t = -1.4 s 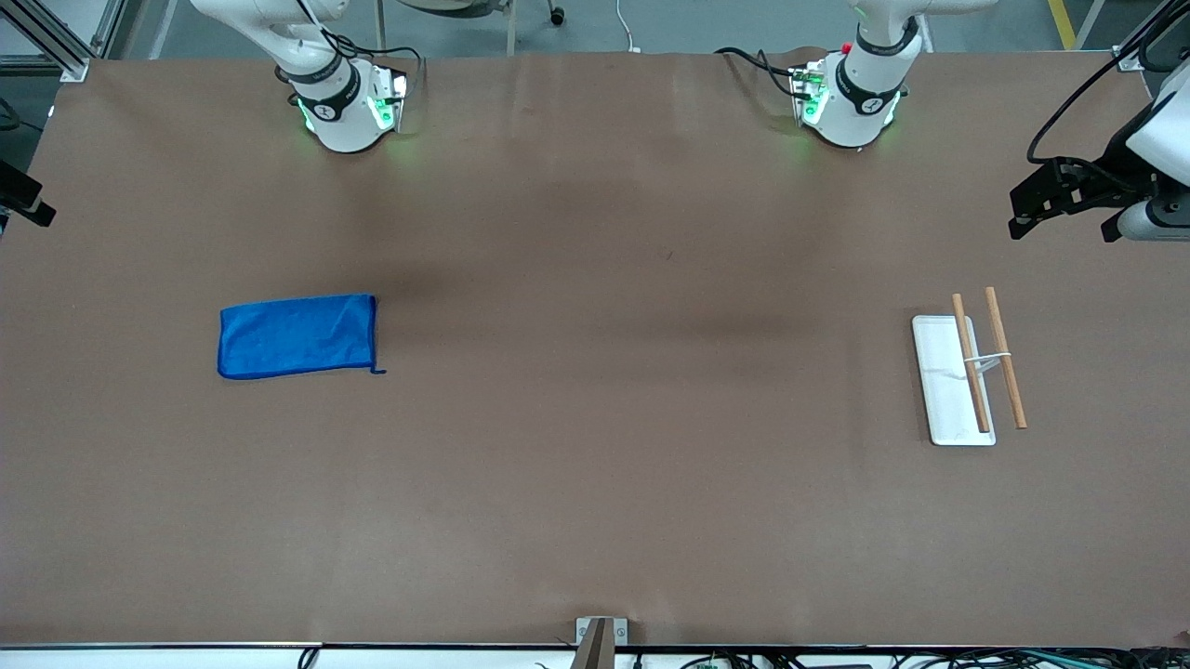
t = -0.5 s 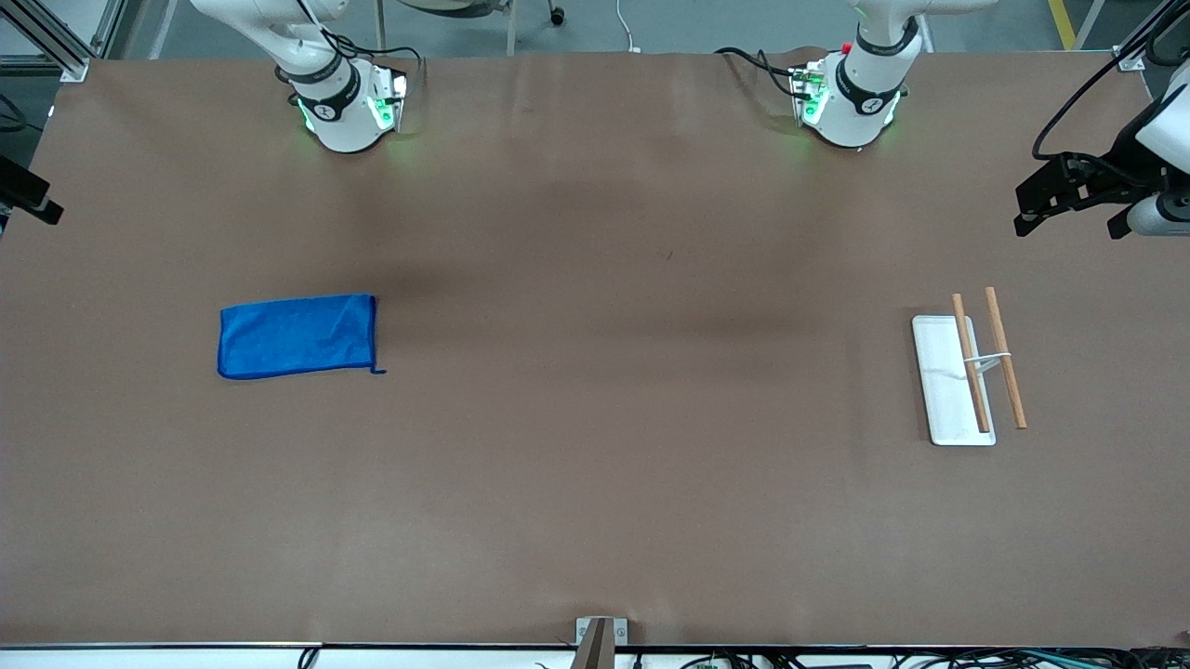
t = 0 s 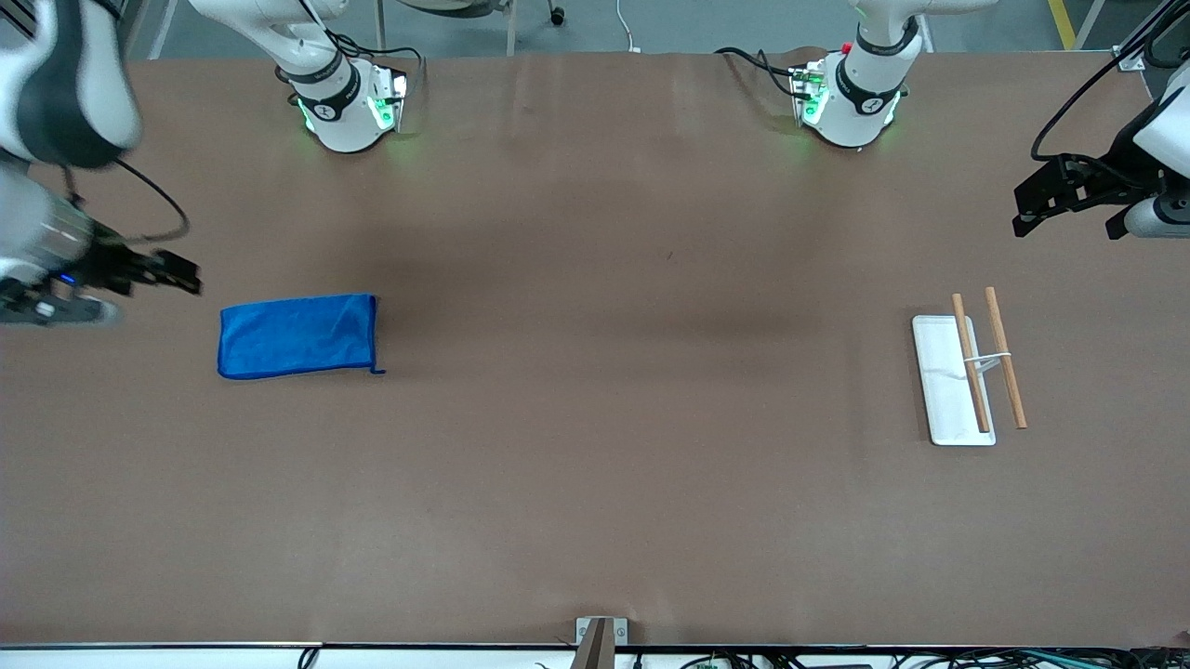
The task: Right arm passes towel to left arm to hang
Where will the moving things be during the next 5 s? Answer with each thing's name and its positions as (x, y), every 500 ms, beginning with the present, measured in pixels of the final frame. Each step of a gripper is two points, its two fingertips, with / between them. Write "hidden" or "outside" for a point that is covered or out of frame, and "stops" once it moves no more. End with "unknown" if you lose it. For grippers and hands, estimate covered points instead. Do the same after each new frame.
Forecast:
blue towel: (297, 336) (297, 336) (297, 336) (295, 336) (290, 335) (285, 335) (314, 333) (433, 331) (541, 301) (604, 278) (648, 270)
robot's left gripper: (1018, 231)/(1104, 233) (1012, 232)/(1097, 235) (1009, 231)/(1094, 235) (1009, 232)/(1094, 236) (1009, 232)/(1095, 236) (1010, 233)/(1096, 236) (1008, 233)/(1094, 237) (876, 275)/(933, 290) (769, 313)/(789, 324) (699, 312)/(699, 317) (684, 300)/(668, 294)
robot's right gripper: (129, 287)/(192, 286) (228, 327)/(278, 322) (248, 334)/(293, 330) (261, 330)/(297, 326) (277, 325)/(286, 325) (251, 320)/(255, 320) (283, 317)/(287, 317) (415, 314)/(418, 312) (534, 287)/(537, 285) (605, 265)/(606, 264) (637, 256)/(638, 256)

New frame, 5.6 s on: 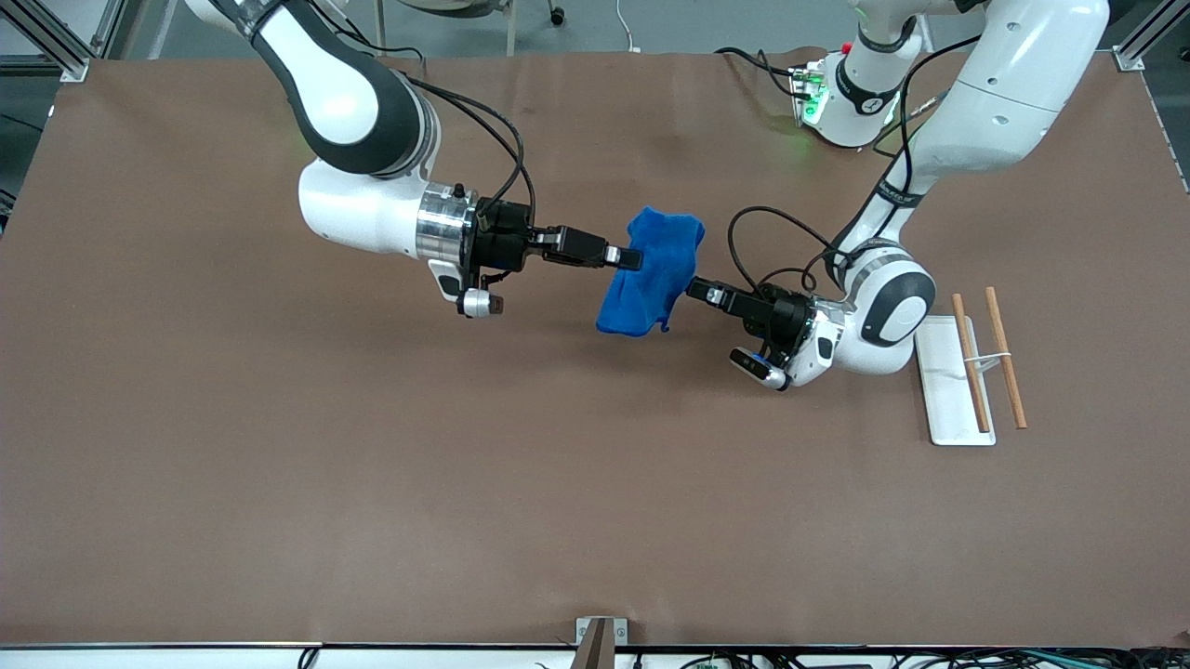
blue towel: (651, 273) (658, 275) (676, 287) (739, 323) (858, 352) (914, 352) (966, 343) (997, 349) stops
robot's left gripper: (689, 287)/(670, 278) (692, 288)/(685, 285) (720, 298)/(719, 297) (785, 315)/(784, 315) (885, 339)/(885, 339) (934, 339)/(934, 339) (1009, 332)/(1010, 332) (1040, 342)/(1040, 342) (1049, 343)/(1049, 342) (1065, 343)/(1066, 342) (1069, 343)/(1070, 343)
robot's right gripper: (640, 260)/(641, 260) (640, 260)/(641, 260) (639, 262)/(640, 261) (550, 317)/(566, 309) (352, 353)/(390, 345) (161, 326)/(213, 326) (14, 250)/(80, 257) outside/(17, 212) outside/(28, 228) outside/(30, 227) outside/(43, 223)

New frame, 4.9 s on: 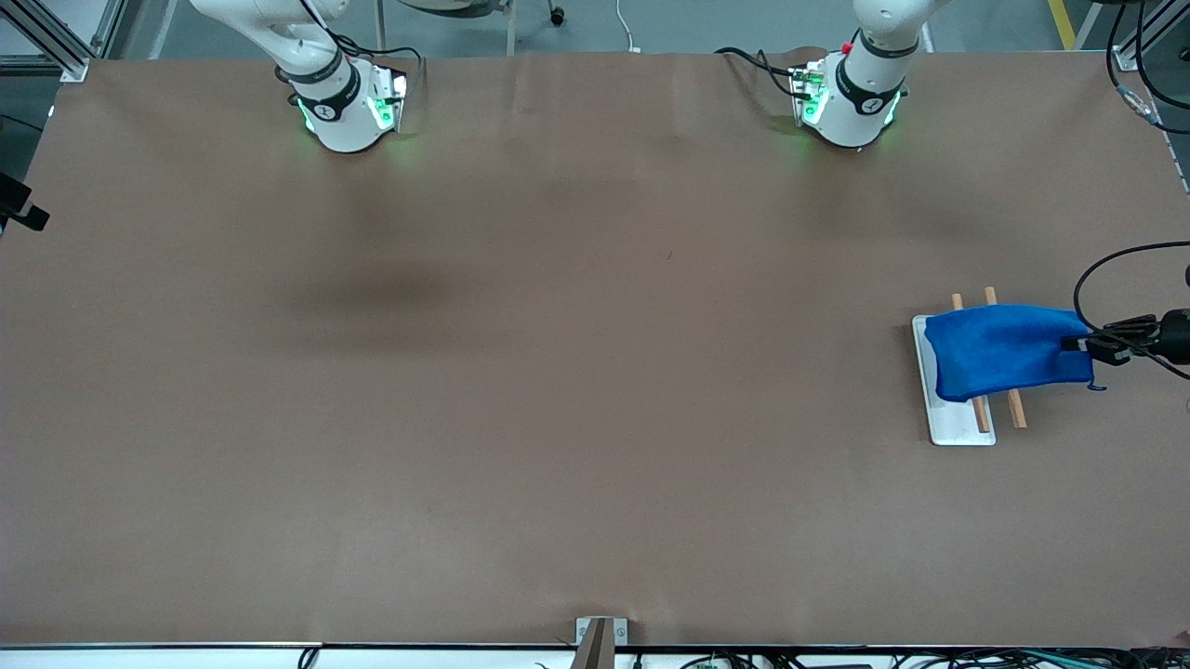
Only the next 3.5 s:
blue towel: (1004, 349) (993, 350) (982, 351) (972, 351) stops
robot's left gripper: (1063, 344)/(1064, 343) (1076, 347)/(1077, 347) (1089, 352)/(1111, 345) (1105, 377)/(1145, 362) (1074, 356)/(1130, 342) (1035, 314)/(1110, 309) (1011, 226)/(1095, 221) (993, 201)/(1075, 197)

